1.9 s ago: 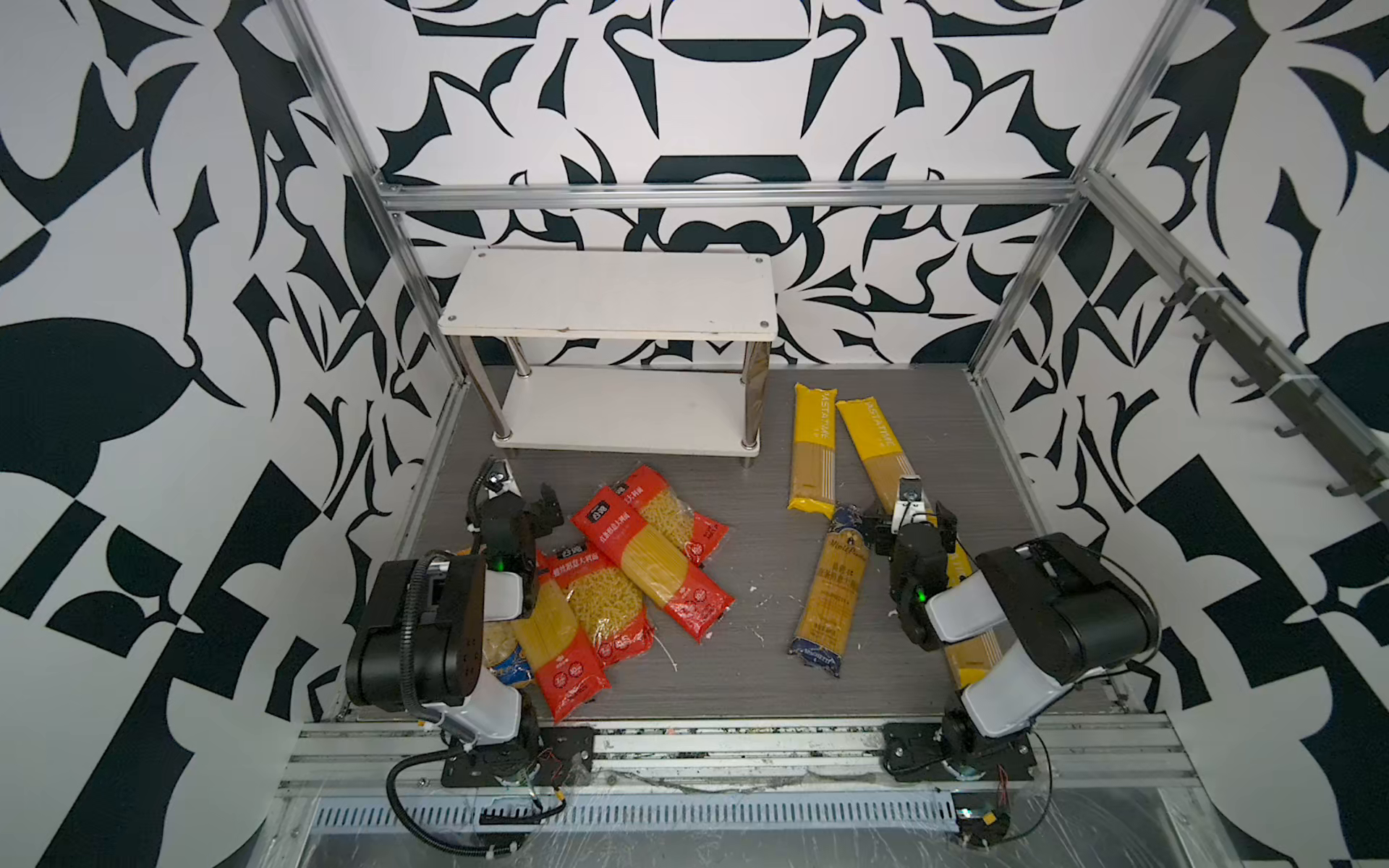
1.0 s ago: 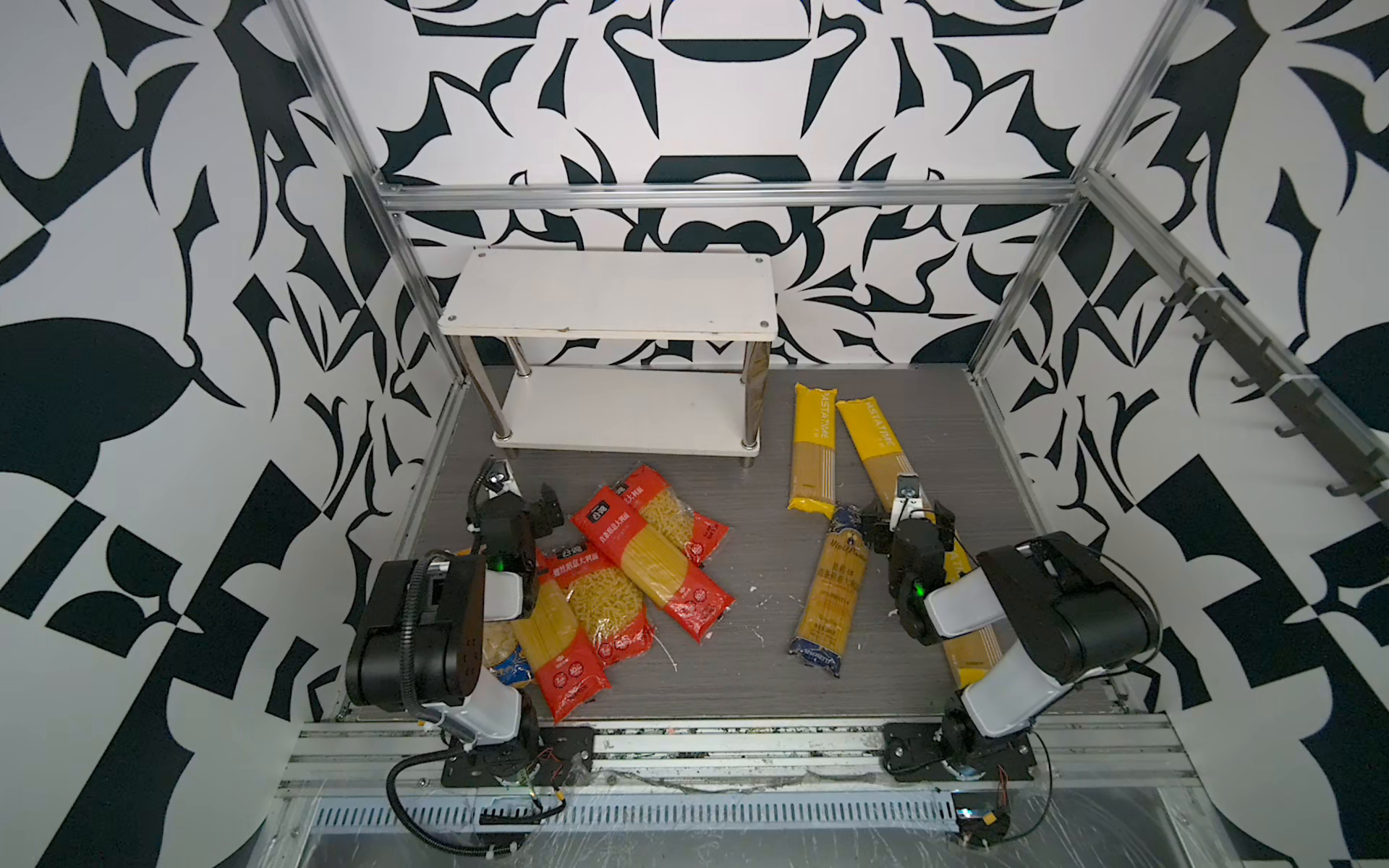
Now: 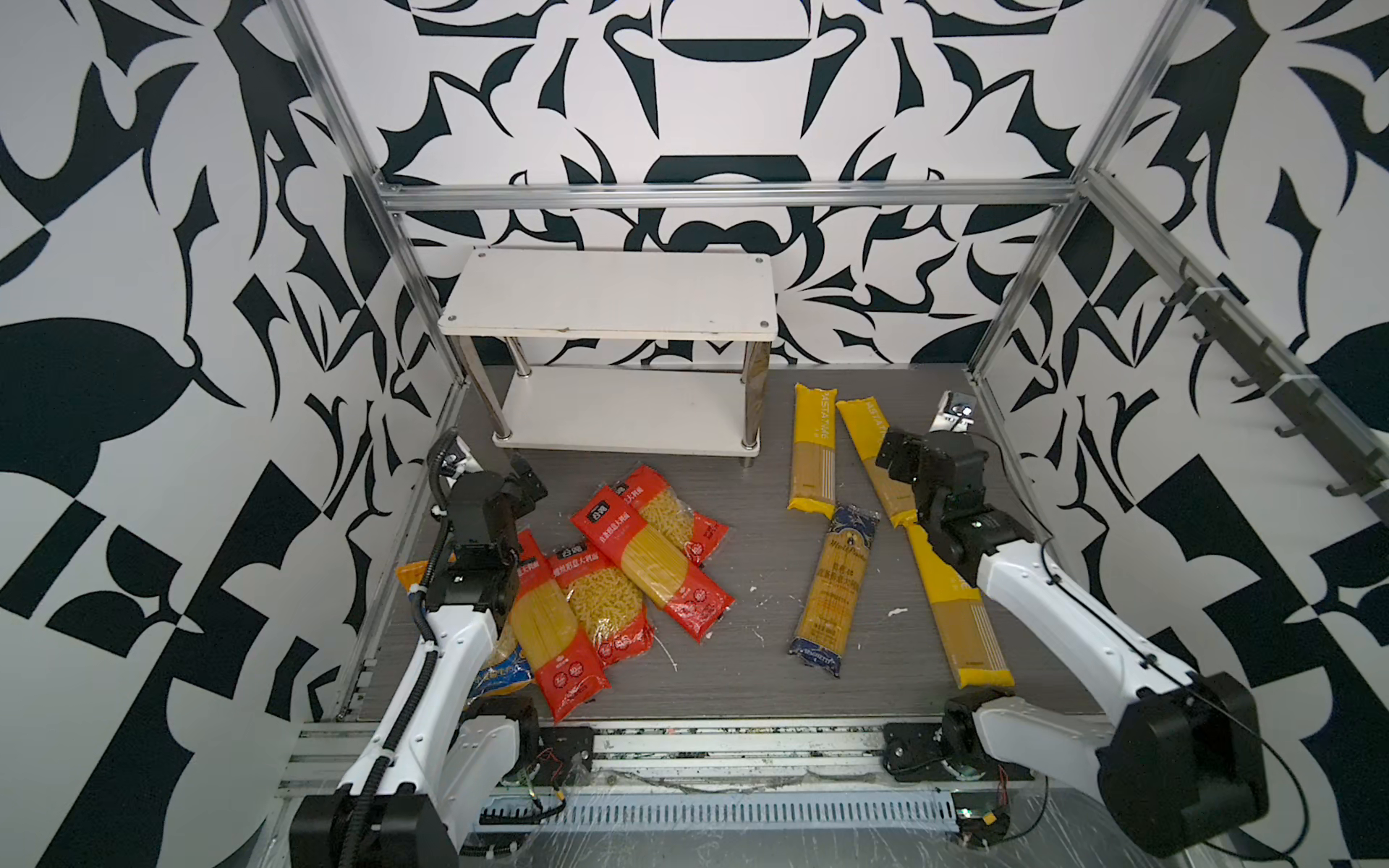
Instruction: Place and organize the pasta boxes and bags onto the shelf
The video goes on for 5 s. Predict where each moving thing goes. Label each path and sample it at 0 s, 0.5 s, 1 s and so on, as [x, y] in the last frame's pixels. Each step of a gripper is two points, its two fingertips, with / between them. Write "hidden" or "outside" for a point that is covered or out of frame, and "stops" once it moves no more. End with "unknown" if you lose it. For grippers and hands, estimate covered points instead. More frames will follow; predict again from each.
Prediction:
blue and yellow spaghetti bag: [831, 590] [831, 590] [831, 590] [831, 590] [823, 587] [810, 582] [814, 582] [829, 582] [789, 516] [744, 464] [724, 431]
robot's left gripper: [460, 487]/[516, 457] [523, 483]/[570, 455] [654, 516]/[705, 511] [703, 521]/[745, 518] [741, 543]/[775, 539] [772, 560]/[795, 557] [790, 571]/[807, 568] [777, 534]/[802, 532] [759, 511]/[790, 517] [734, 489]/[756, 495] [734, 468]/[742, 472]
robot's right gripper: [894, 430]/[953, 445] [857, 516]/[892, 530] [852, 558]/[887, 573] [854, 572]/[885, 587] [846, 577]/[874, 593] [821, 550]/[848, 569] [833, 551]/[838, 556] [842, 549]/[846, 552] [792, 475]/[794, 475] [742, 431]/[744, 431] [720, 402]/[721, 402]

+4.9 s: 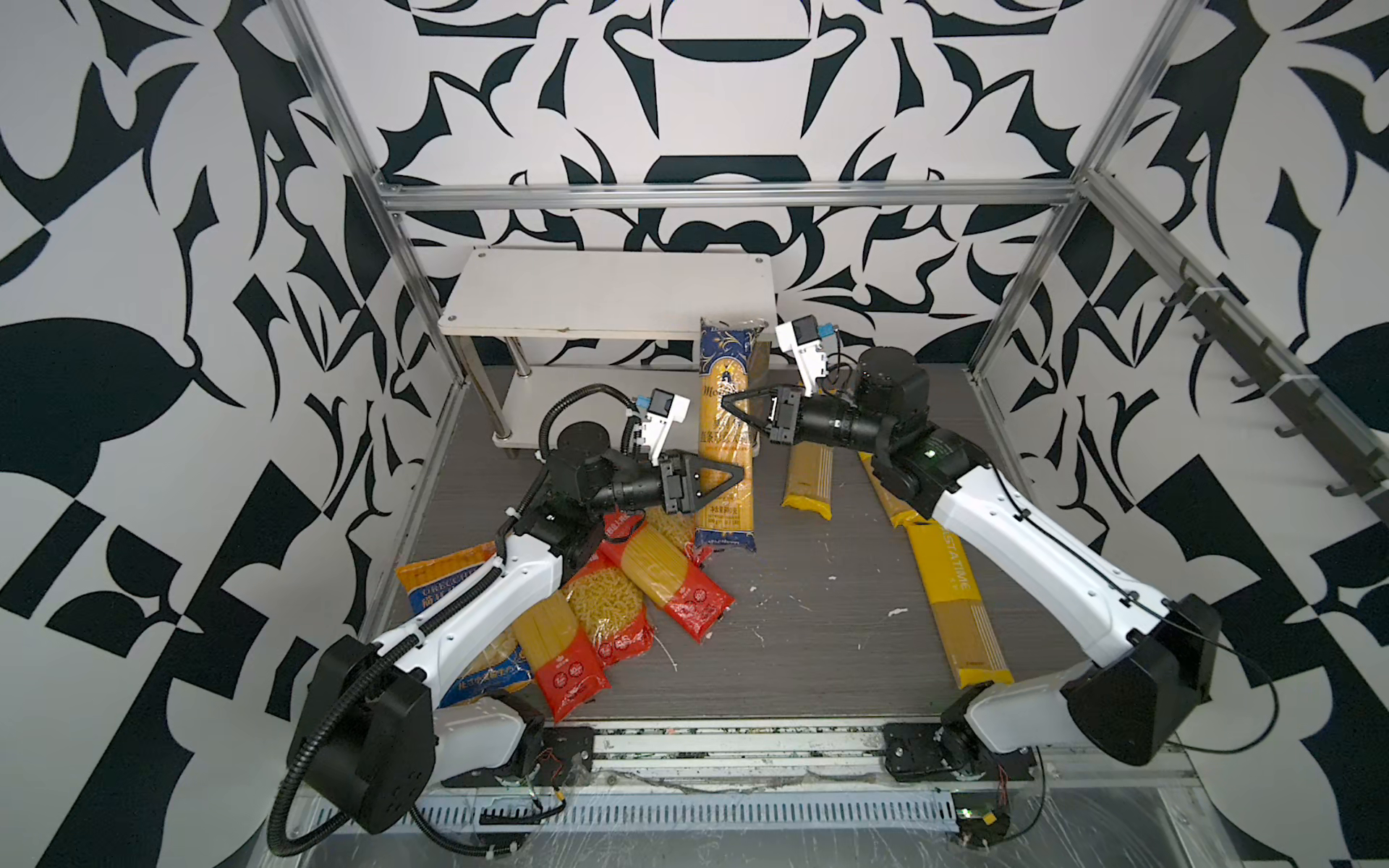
blue and yellow spaghetti bag: [727, 434] [710, 420] [668, 375] [629, 347] [612, 342] [591, 333] [563, 321] [534, 309] stops
robot's left gripper: [732, 468]/[743, 474] [730, 460]/[735, 461] [678, 391]/[682, 386] [647, 380]/[650, 370] [624, 364]/[626, 354] [621, 363]/[623, 353] [572, 365]/[575, 333] [420, 387]/[435, 345] [496, 397]/[496, 352] [519, 373]/[519, 336] [529, 373]/[530, 354]
robot's right gripper: [723, 403]/[725, 403] [717, 393]/[726, 393] [713, 422]/[734, 423] [666, 434]/[687, 440] [670, 398]/[689, 409] [625, 400]/[637, 407] [597, 391]/[600, 394] [527, 366]/[531, 369] [519, 363]/[523, 366] [515, 346]/[531, 360] [543, 356]/[563, 372]

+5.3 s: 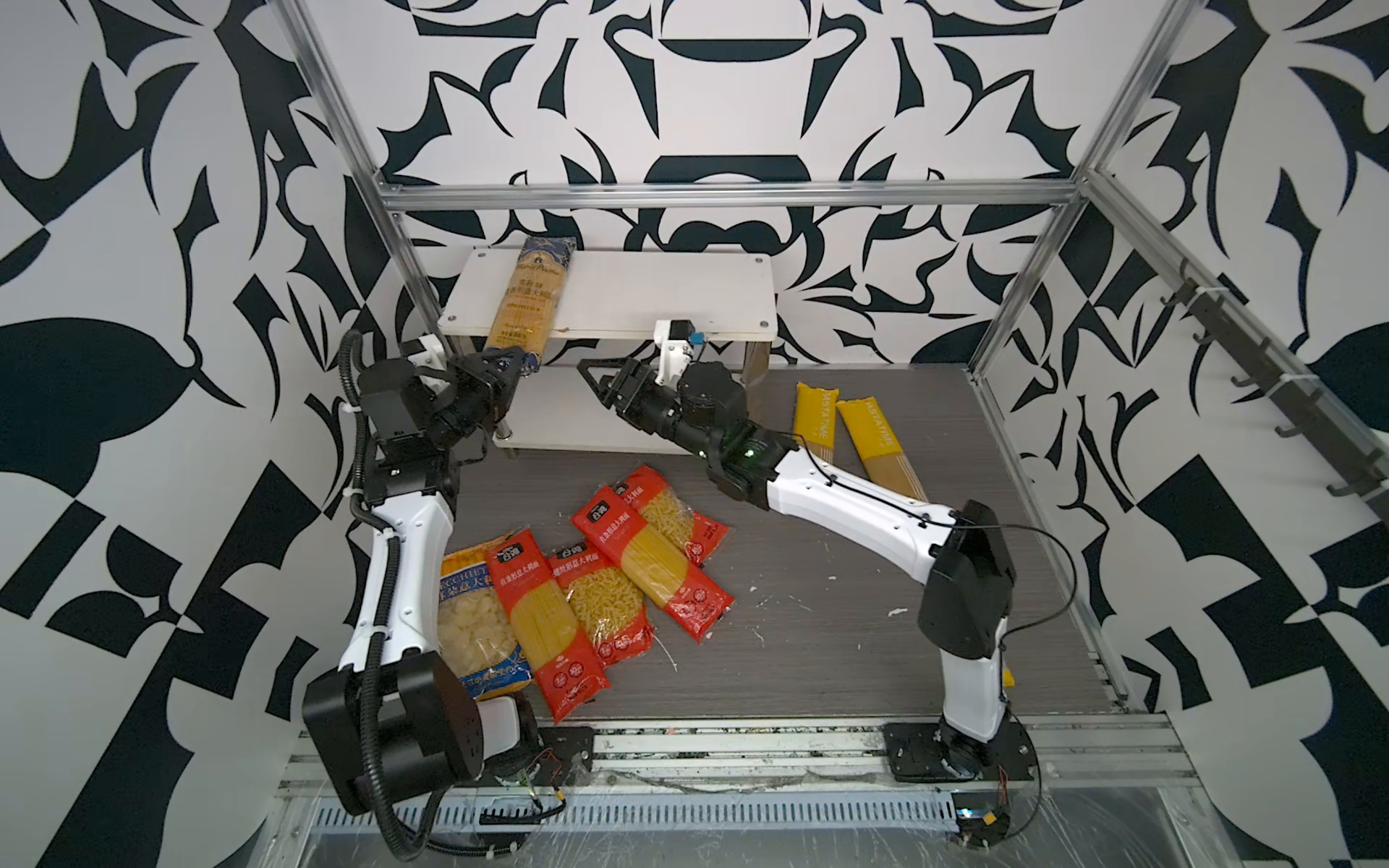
blue and yellow spaghetti bag: [527, 304] [491, 296] [484, 289] [481, 289] [480, 301] stops
red spaghetti bag: [653, 562] [653, 562] [653, 562] [653, 562] [653, 562] [651, 568] [640, 576] [642, 584] [642, 585] [645, 566] [656, 484]
robot's left gripper: [518, 361]/[519, 351] [477, 349]/[476, 338] [470, 338]/[469, 327] [473, 384]/[470, 345] [563, 483]/[587, 455] [602, 539]/[633, 520] [607, 531]/[638, 514] [609, 530]/[639, 513] [610, 529]/[640, 512] [604, 478]/[633, 460] [607, 480]/[627, 459]
robot's right gripper: [577, 365]/[596, 380] [614, 418]/[635, 430] [615, 419]/[635, 431] [631, 445]/[654, 453] [668, 543]/[694, 536] [664, 576]/[685, 570] [657, 587]/[666, 585] [663, 609]/[685, 608] [660, 640]/[669, 640] [665, 626]/[669, 626] [672, 560]/[674, 558]

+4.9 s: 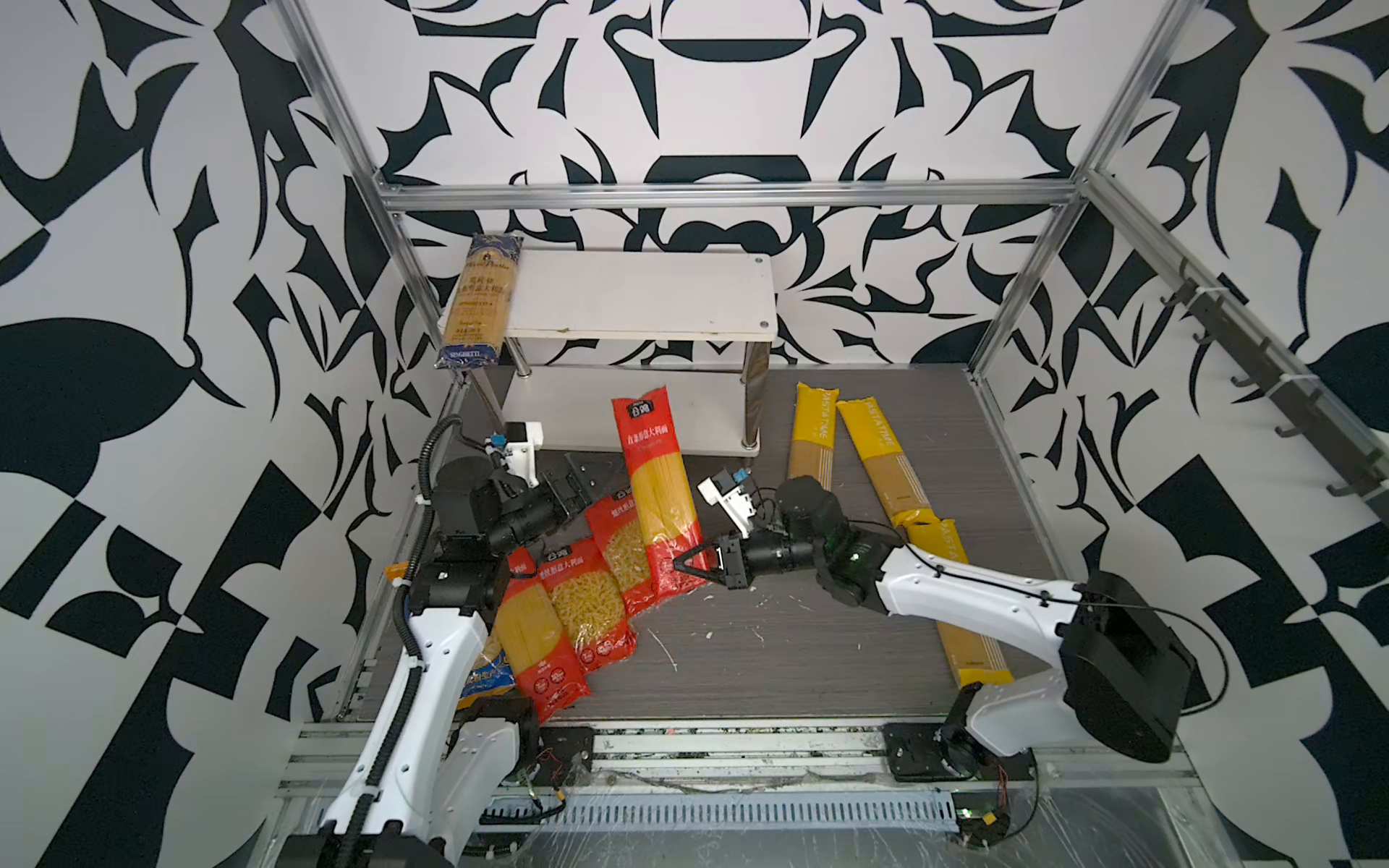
red spaghetti bag: [660, 490] [644, 450] [647, 421] [642, 386] [631, 352] [619, 321] [611, 299] [605, 299] [603, 299] [586, 298] [536, 301]
robot's left gripper: [599, 482]/[621, 460] [636, 441]/[647, 433] [647, 401]/[650, 396] [647, 378]/[649, 371] [619, 346]/[625, 320] [604, 387]/[613, 355] [573, 406]/[578, 366] [596, 389]/[603, 351] [604, 350]/[606, 333] [592, 340]/[593, 331] [540, 349]/[541, 340]
robot's right gripper: [675, 568]/[677, 566] [659, 530]/[661, 528] [660, 503]/[665, 498] [667, 479]/[670, 478] [642, 425]/[643, 425] [632, 368]/[633, 370] [587, 337]/[596, 348] [630, 343]/[640, 357] [670, 386]/[680, 400] [675, 390]/[685, 403] [686, 393]/[694, 407]

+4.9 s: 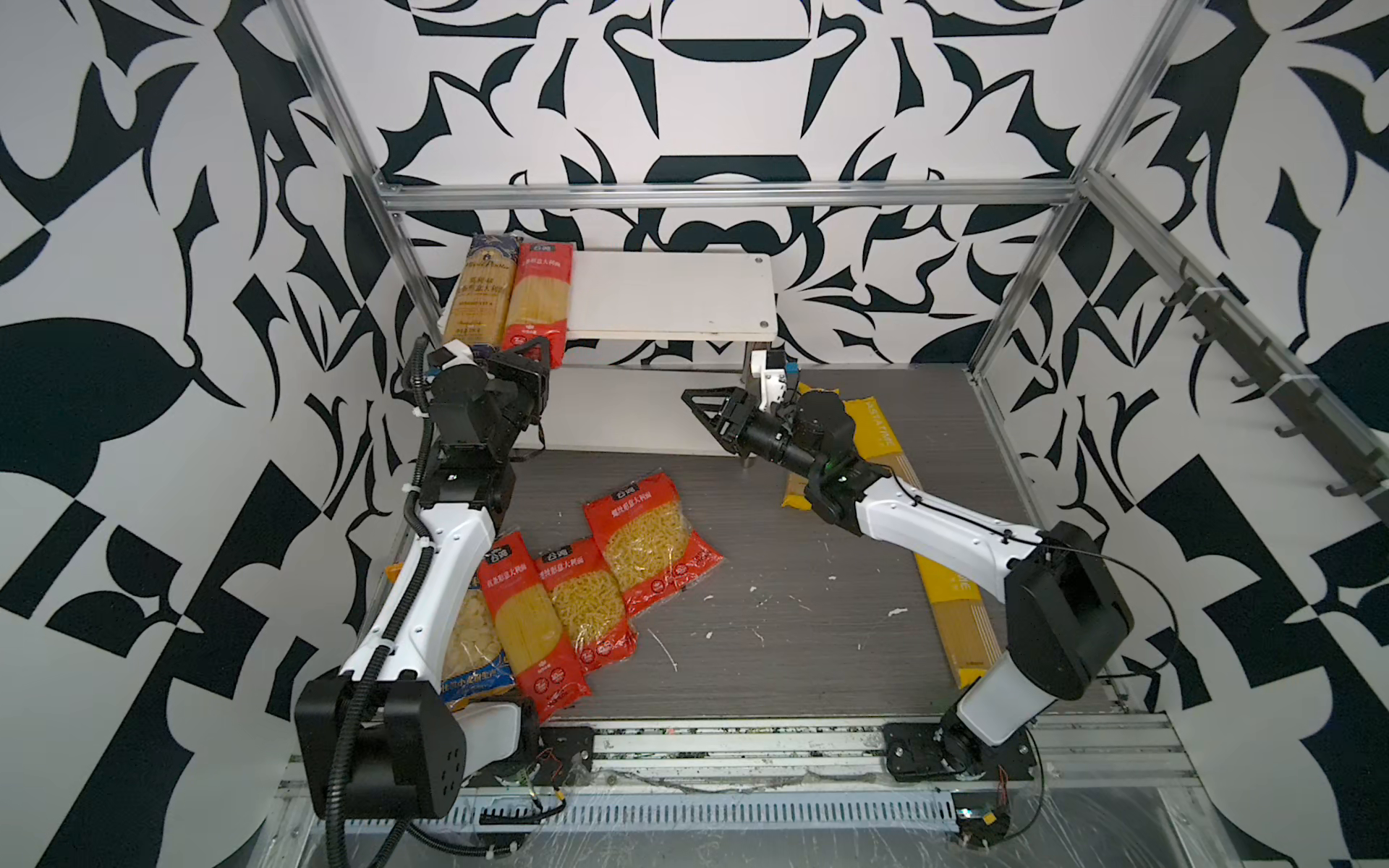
red spaghetti bag: [529, 625] [529, 625] [529, 625] [529, 625] [529, 625] [529, 625] [529, 625] [566, 611] [628, 589] [676, 571] [676, 576]
robot's left gripper: [545, 349]/[545, 339] [539, 343]/[539, 334] [542, 375]/[547, 337] [606, 465]/[634, 441] [575, 526]/[618, 507] [541, 504]/[588, 485] [548, 500]/[594, 482] [551, 496]/[595, 477] [608, 527]/[645, 512] [628, 575]/[658, 563] [619, 569]/[644, 554]
robot's right gripper: [685, 394]/[694, 408] [687, 398]/[695, 412] [681, 406]/[689, 419] [639, 473]/[653, 481] [595, 597]/[611, 597] [557, 631]/[578, 626] [541, 637]/[553, 634] [581, 621]/[582, 621] [688, 584]/[691, 584] [696, 588]/[713, 589] [682, 618]/[685, 618]

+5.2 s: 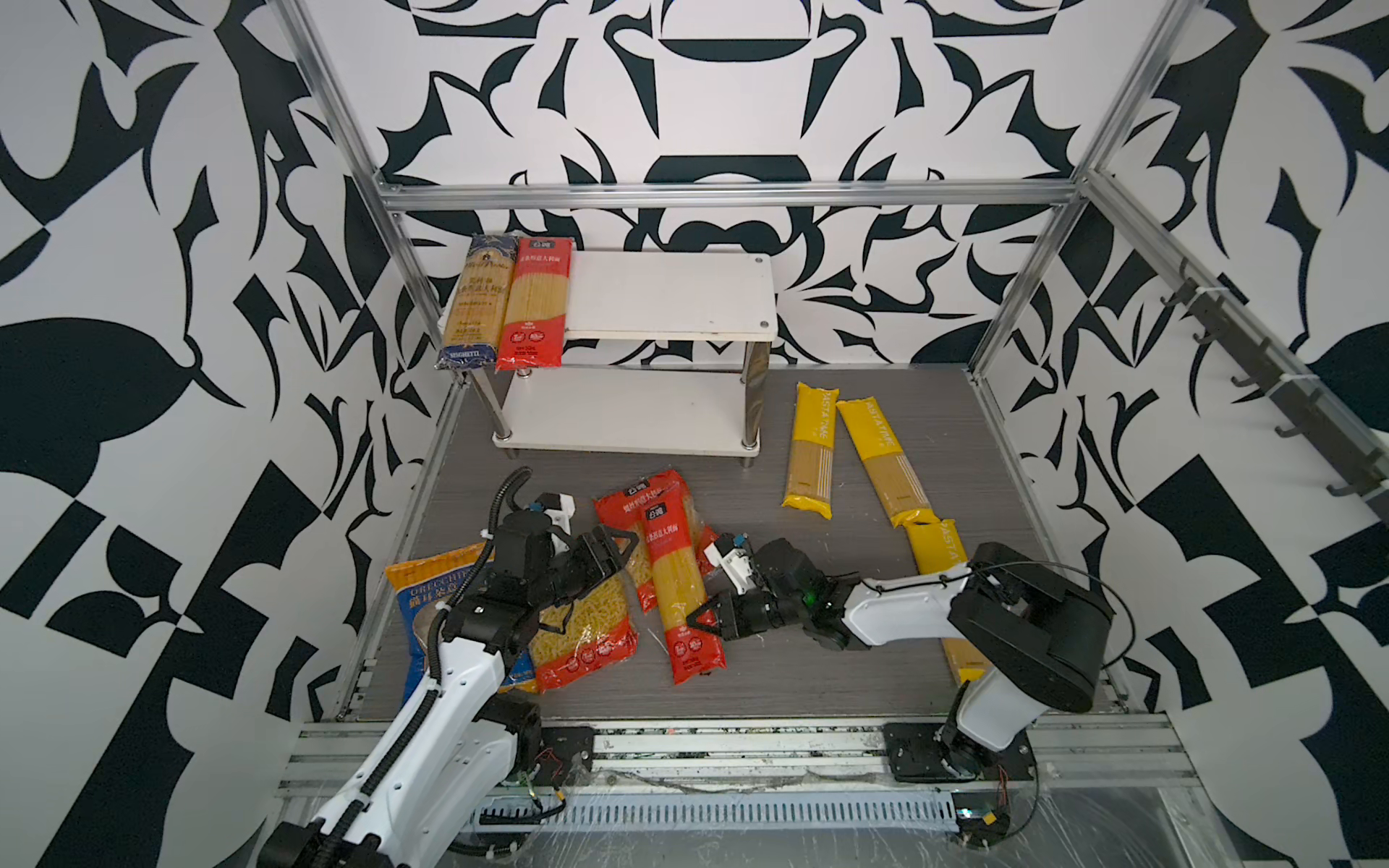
red spaghetti bag: [677, 579] [675, 527] [664, 486] [660, 462] [660, 422] [662, 389] [663, 325] [631, 309] stops
robot's left gripper: [611, 558]/[637, 539] [618, 516]/[638, 490] [650, 450]/[659, 437] [660, 411]/[662, 406] [660, 379]/[663, 373] [646, 354]/[654, 331] [629, 398]/[638, 369] [573, 423]/[576, 387] [615, 412]/[618, 375] [632, 371]/[637, 343] [625, 348]/[627, 337]
robot's right gripper: [689, 621]/[692, 621] [684, 573]/[686, 572] [669, 536]/[670, 536] [672, 513]/[676, 511] [677, 507]/[682, 505] [669, 463]/[671, 463] [663, 377]/[665, 380] [617, 338]/[624, 353] [655, 347]/[664, 368] [699, 373]/[707, 392] [700, 392]/[711, 410]

